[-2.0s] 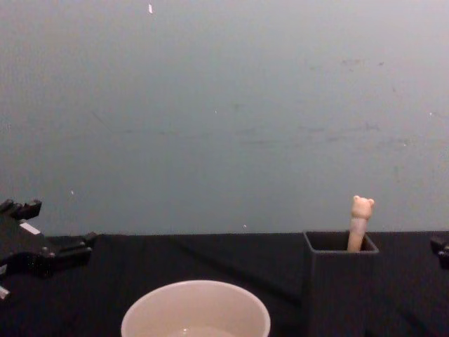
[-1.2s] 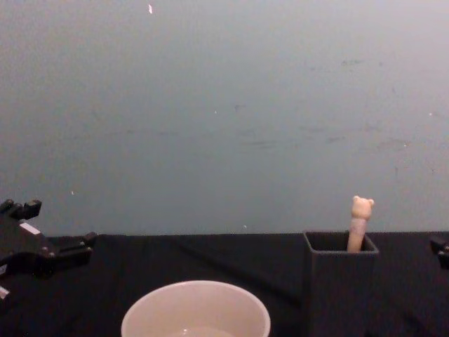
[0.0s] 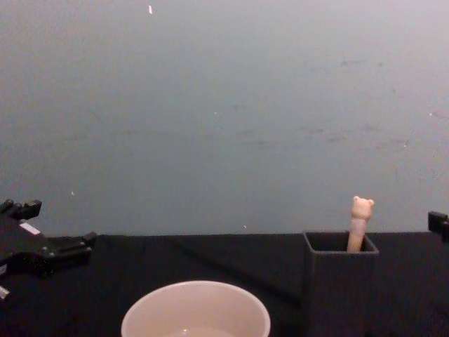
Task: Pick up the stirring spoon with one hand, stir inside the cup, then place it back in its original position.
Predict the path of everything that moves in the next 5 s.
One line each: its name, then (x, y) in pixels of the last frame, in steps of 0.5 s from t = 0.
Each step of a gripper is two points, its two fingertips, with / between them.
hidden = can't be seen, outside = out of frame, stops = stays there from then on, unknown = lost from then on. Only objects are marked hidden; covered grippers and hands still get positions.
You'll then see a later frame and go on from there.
metal spoon with bear-shaped handle: (349, 269) (349, 269) (349, 269) (349, 269) (349, 269) (349, 269) (349, 268) (352, 268) (354, 267) (354, 266) (355, 243)
robot's right gripper: (436, 221)/outside (402, 228)/(446, 209) (365, 224)/(406, 205) (342, 227)/(382, 208) (339, 226)/(379, 208) (340, 226)/(380, 208) (343, 223)/(374, 209) (355, 219)/(366, 214) (357, 218)/(366, 214) (357, 218)/(366, 214) (359, 191)/(368, 188)

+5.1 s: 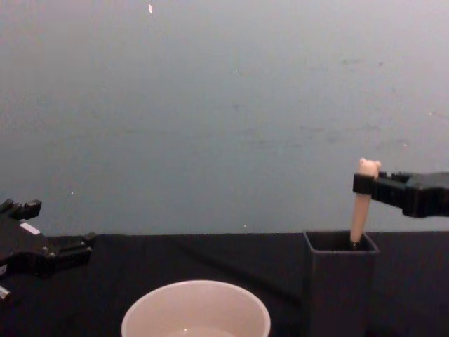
metal spoon with bear-shaped handle: (355, 237) (349, 177) (313, 148) (274, 189) (241, 254) (205, 292) (199, 299) (213, 289) (227, 280) (211, 294) (177, 292)
robot's right gripper: (360, 181)/(369, 178) (361, 118)/(370, 116) (334, 77)/(343, 76) (273, 123)/(282, 119) (240, 190)/(249, 183) (203, 236)/(212, 226) (165, 242)/(174, 232) (170, 218)/(179, 210) (217, 220)/(226, 211) (211, 243)/(219, 234) (160, 232)/(170, 223)

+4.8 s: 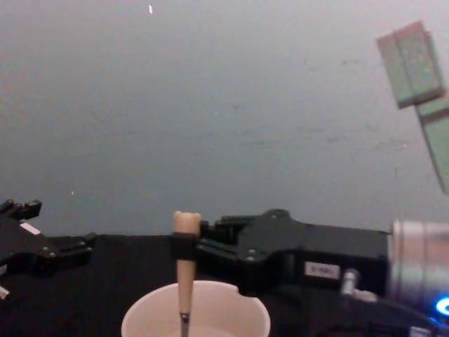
metal spoon with bear-shaped handle: (184, 302) (165, 277) (207, 272) (213, 285) (178, 291) (179, 278) (206, 283) (211, 292) (195, 279) (197, 258) (226, 223)
robot's right gripper: (180, 242)/(189, 233) (156, 221)/(167, 213) (202, 212)/(212, 205) (212, 228)/(221, 221) (166, 233)/(177, 225) (170, 218)/(182, 212) (205, 217)/(215, 209) (197, 231)/(207, 222) (159, 227)/(171, 218) (185, 208)/(196, 201) (205, 196)/(216, 191)

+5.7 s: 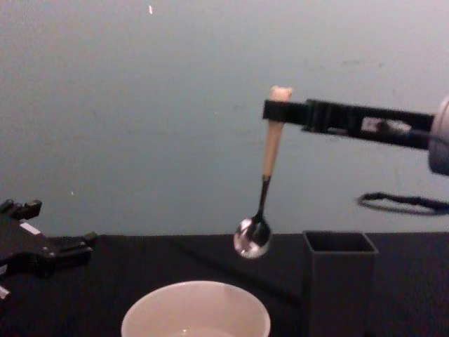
metal spoon with bear-shaped handle: (266, 174) (320, 151) (355, 155) (352, 189) (344, 222) (341, 246) (342, 256) (342, 256) (346, 263) (349, 267) (349, 267)
robot's right gripper: (271, 111)/(282, 112) (333, 77)/(343, 80) (371, 87)/(381, 89) (359, 129)/(369, 130) (347, 166)/(358, 165) (343, 193)/(354, 192) (343, 204)/(353, 203) (343, 204)/(354, 202) (335, 204)/(358, 200) (326, 201)/(369, 196) (363, 133)/(416, 132)

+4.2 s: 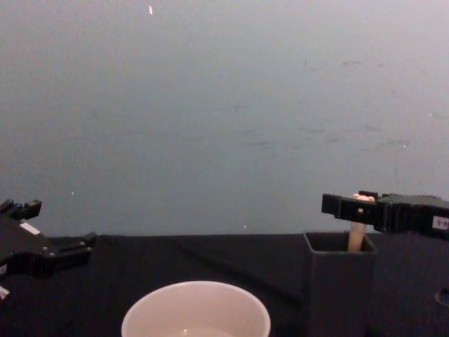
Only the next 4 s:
robot's right gripper: (330, 204)/(362, 200) (333, 179)/(380, 175) (383, 142)/(441, 139) (402, 231)/outside (402, 252)/outside stops

